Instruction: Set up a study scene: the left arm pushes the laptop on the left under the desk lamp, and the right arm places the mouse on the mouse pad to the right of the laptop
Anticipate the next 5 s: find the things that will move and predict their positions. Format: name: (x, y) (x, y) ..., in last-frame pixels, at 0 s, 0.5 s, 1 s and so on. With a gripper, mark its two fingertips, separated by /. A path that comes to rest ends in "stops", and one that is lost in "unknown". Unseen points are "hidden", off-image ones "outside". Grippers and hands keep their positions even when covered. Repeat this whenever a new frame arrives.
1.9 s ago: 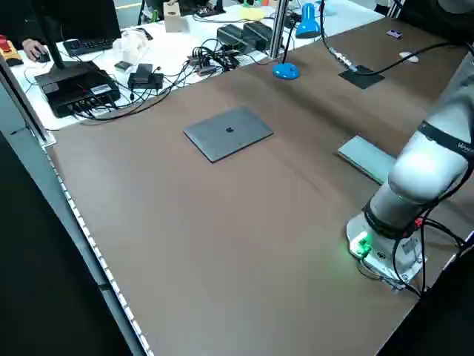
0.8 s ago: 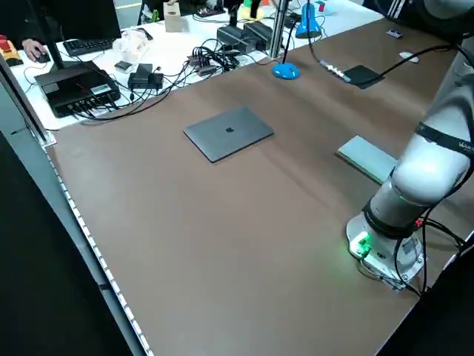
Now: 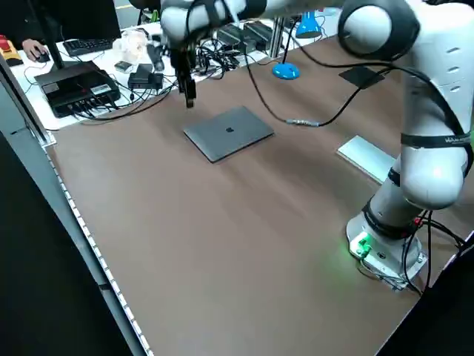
closed gray laptop: (229, 133) (229, 133) (229, 133) (229, 133) (232, 131) (240, 127) (254, 120) (268, 114) (283, 110) (292, 107) (302, 103)
left gripper: (190, 107)/(182, 93) (192, 128)/(180, 114) (193, 148)/(179, 135) (199, 155)/(185, 142) (206, 154)/(192, 141) (215, 149)/(201, 136) (230, 141)/(217, 128) (246, 135)/(233, 123) (263, 130)/(249, 118) (274, 125)/(259, 114) (285, 121)/(270, 110)
right gripper: outside outside (404, 59)/(416, 53) (404, 60)/(414, 55) (404, 60)/(414, 55) (401, 58)/(410, 53) (390, 55)/(399, 50) (377, 57)/(387, 52) (365, 65)/(375, 60) (361, 68)/(373, 62) (358, 70)/(372, 64)

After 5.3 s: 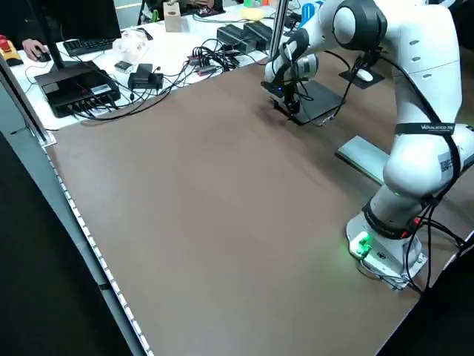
closed gray laptop: (308, 101) (315, 99) (321, 96) (326, 95) stops
left gripper: (292, 118)/(277, 108) (299, 115)/(284, 105) (306, 113)/(291, 103) (306, 110)/(292, 99) (292, 106)/(279, 95) (274, 98)/(267, 87) (251, 83)/(256, 71) (229, 54)/(246, 46) outside outside outside

